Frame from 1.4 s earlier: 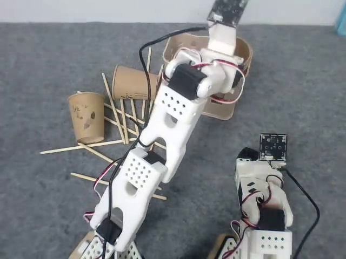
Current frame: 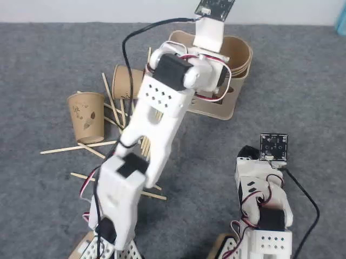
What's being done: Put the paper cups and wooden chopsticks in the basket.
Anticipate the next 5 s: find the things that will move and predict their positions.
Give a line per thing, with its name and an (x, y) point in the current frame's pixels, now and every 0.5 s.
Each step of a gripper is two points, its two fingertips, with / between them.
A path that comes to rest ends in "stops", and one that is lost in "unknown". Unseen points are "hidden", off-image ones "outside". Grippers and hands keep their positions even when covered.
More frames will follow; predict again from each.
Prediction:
left gripper: (214, 67)/(222, 70) (215, 67)/(221, 68) (217, 66)/(221, 67) (217, 67)/(221, 68) (216, 63)/(219, 64) (224, 60)/(228, 61) (180, 51)/(184, 52) (121, 41)/(126, 41) (86, 67)/(91, 66) (76, 90)/(82, 88) (78, 105)/(84, 104)

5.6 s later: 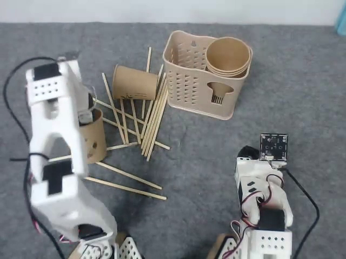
brown paper cup with leaf print: (89, 136) (93, 143) (94, 144) (90, 140) (82, 133) (82, 118) (129, 66) (186, 26) (215, 27) (223, 42) (229, 55)
left gripper: (81, 125)/(85, 124) (81, 142)/(88, 141) (72, 145)/(85, 143) (68, 140)/(79, 138) (67, 132)/(74, 130) (71, 117)/(74, 116) (108, 69)/(111, 67) (158, 29)/(162, 28) (189, 26)/(196, 24) (200, 34)/(216, 32) (210, 39)/(229, 37)

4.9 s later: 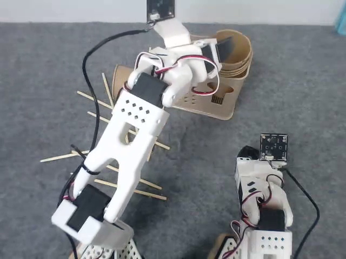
brown paper cup: (135, 83) (135, 83) (135, 83) (135, 83) (135, 83) (135, 83) (135, 83) (135, 83) (135, 83) (141, 92) (147, 101)
left gripper: (210, 41)/(232, 39) (209, 31)/(216, 28) (217, 56)/(223, 55) (205, 42)/(210, 41) (137, 91)/(142, 89) (54, 156)/(59, 153) (26, 199)/(30, 195) (26, 200)/(30, 196) (19, 190)/(25, 186) stops
right gripper: (243, 148)/(247, 146) (243, 148)/(247, 146) (243, 148)/(247, 146) (243, 148)/(247, 146) (239, 147)/(243, 145) (234, 145)/(238, 144) (208, 136)/(212, 134) (171, 109)/(177, 105) (129, 91)/(142, 83) (134, 96)/(147, 89) (139, 102)/(153, 95)

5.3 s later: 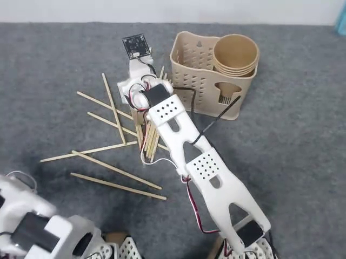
brown paper cup: (151, 106) (157, 133) (163, 153) (169, 171) (170, 183) (170, 191) hidden hidden (179, 174) (209, 146) (224, 88)
right gripper: (142, 106)/(157, 98) (143, 111)/(157, 104) (150, 97)/(163, 91) (159, 144)/(171, 137) (166, 170)/(177, 161) (171, 189)/(182, 179) (176, 197)/(183, 188) (184, 184)/(189, 178) (191, 170)/(195, 168) (225, 144)/(229, 142) (244, 93)/(249, 92)

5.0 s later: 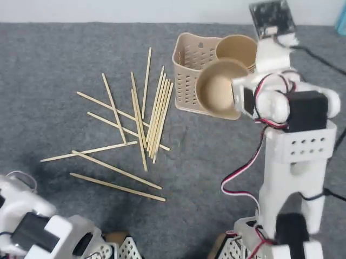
brown paper cup: (224, 88) (235, 67) (246, 46) (243, 47) (237, 56) stops
left gripper: (19, 190)/(25, 186) (19, 190)/(25, 186) (19, 190)/(25, 186) (19, 190)/(25, 186) (19, 190)/(25, 186) (19, 190)/(25, 186) (19, 190)/(25, 186) (19, 190)/(25, 186) (19, 190)/(25, 186) (19, 190)/(25, 186) (30, 178)/(39, 170)
right gripper: (244, 93)/(249, 92) (252, 74)/(257, 73) (261, 55)/(265, 55) (258, 58)/(267, 58) (264, 68)/(273, 69) (260, 74)/(267, 75) (255, 64)/(260, 63) (249, 53)/(253, 51) (247, 53)/(251, 51) (254, 62)/(258, 59) (242, 137)/(247, 135)

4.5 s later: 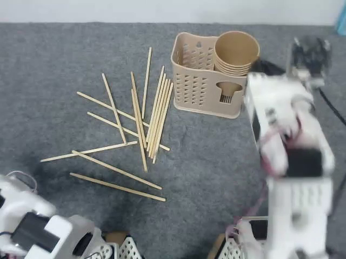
wooden chopstick: (89, 152) (89, 152) (89, 152) (89, 152) (89, 152) (82, 159) (67, 146) (58, 90) (104, 32) (179, 19) (188, 46)
wooden chopstick: (117, 170) (117, 170) (117, 170) (117, 170) (117, 170) (113, 191) (109, 208) stops
left gripper: (19, 190)/(25, 186) (30, 178)/(39, 170) (37, 170)/(48, 156) (43, 167)/(52, 149) (53, 163)/(58, 153) (49, 157)/(51, 153) (31, 133)/(34, 129) (16, 75)/(21, 72) (65, 23)/(72, 21) (156, 0)/(161, 0) (179, 24)/(183, 24)
right gripper: (254, 62)/(258, 59) (242, 137)/(247, 135) (236, 183)/(240, 181) stops

